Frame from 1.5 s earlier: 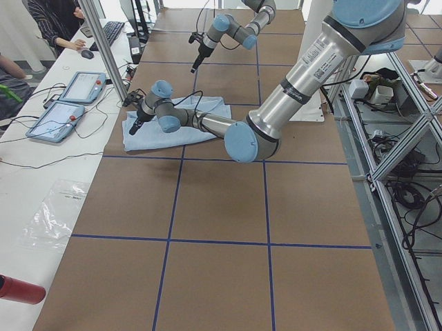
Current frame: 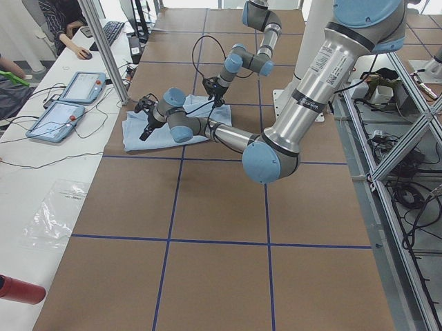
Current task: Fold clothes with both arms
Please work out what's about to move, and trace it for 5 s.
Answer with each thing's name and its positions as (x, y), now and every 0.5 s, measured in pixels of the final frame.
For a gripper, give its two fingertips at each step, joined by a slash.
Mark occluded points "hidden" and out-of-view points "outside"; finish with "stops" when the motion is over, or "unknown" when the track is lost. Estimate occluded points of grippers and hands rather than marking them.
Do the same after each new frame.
robot's left gripper: (142, 139)/(151, 127) (142, 141)/(151, 129) (142, 141)/(151, 129) (143, 140)/(152, 128) (145, 141)/(153, 128) (148, 140)/(157, 128) (173, 132)/(179, 117) (217, 124)/(217, 109) (231, 130)/(229, 117) (232, 135)/(230, 123) (230, 134)/(228, 125)
robot's right gripper: (213, 109)/(209, 101) (216, 110)/(212, 104) (213, 106)/(213, 106) (206, 98)/(206, 98) (212, 87)/(212, 87) (210, 89)/(210, 85) (207, 89)/(210, 81) (203, 85)/(207, 78) stops

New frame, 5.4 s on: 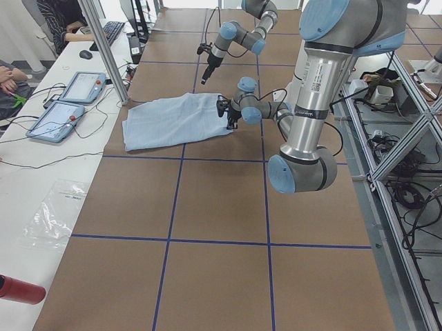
robot's right gripper: (203, 85)/(208, 79) (210, 91)/(217, 87) (219, 101)/(227, 98) (221, 107)/(229, 104) (222, 109)/(229, 106) (222, 109)/(229, 106) (224, 108)/(224, 108) (222, 107)/(223, 107) stops

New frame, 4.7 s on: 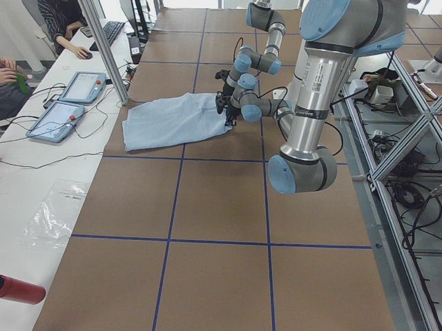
light blue shirt: (178, 121) (177, 121) (177, 120) (191, 115) (206, 110) (215, 107) (212, 111) (209, 114) (206, 114) (204, 114) (202, 114)
robot's left gripper: (226, 125)/(226, 125) (226, 125)/(226, 125) (227, 121)/(227, 120) (233, 109)/(233, 109) (244, 91)/(244, 91) (258, 79)/(258, 79) (239, 90)/(239, 90) (217, 105)/(217, 105) (194, 117)/(194, 117) (183, 123)/(183, 123) (179, 129)/(179, 128)
robot's right gripper: (218, 108)/(224, 106) (219, 109)/(222, 107) (221, 107)/(221, 107) (226, 90)/(226, 90) (241, 72)/(241, 72) (247, 64)/(247, 64) (228, 72)/(228, 72) (203, 85)/(203, 85) (187, 93)/(187, 93) (178, 97)/(178, 97) (176, 100)/(176, 100)

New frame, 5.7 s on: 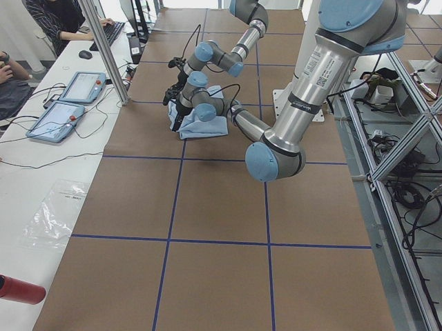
robot's left gripper: (174, 131)/(178, 119) (179, 131)/(184, 119) (185, 131)/(190, 119) (180, 134)/(184, 123) (176, 131)/(178, 125) (176, 130)/(177, 128) (173, 132)/(173, 132) (169, 133)/(172, 127) (167, 140)/(176, 128) (167, 159)/(181, 147) (167, 200)/(185, 186)
robot's right gripper: (169, 99)/(177, 95) (170, 94)/(177, 88) (172, 88)/(178, 82) (173, 88)/(178, 81) (172, 88)/(178, 81) (173, 88)/(178, 81) (173, 88)/(178, 81) (173, 88)/(178, 81) (175, 75)/(179, 67) (184, 44)/(185, 36) (202, 18)/(200, 11)

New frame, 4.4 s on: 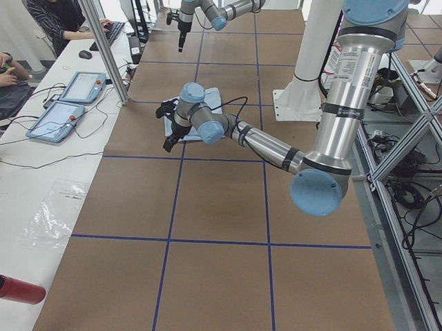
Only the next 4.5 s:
robot's left gripper: (168, 151)/(180, 140) (165, 188)/(182, 176) (185, 233)/(201, 215) (209, 250)/(219, 227) (212, 242)/(220, 217) (207, 239)/(215, 215) stops
robot's right gripper: (181, 53)/(183, 45) (197, 24)/(195, 17) (219, 8)/(217, 1) (236, 9)/(235, 3) stops

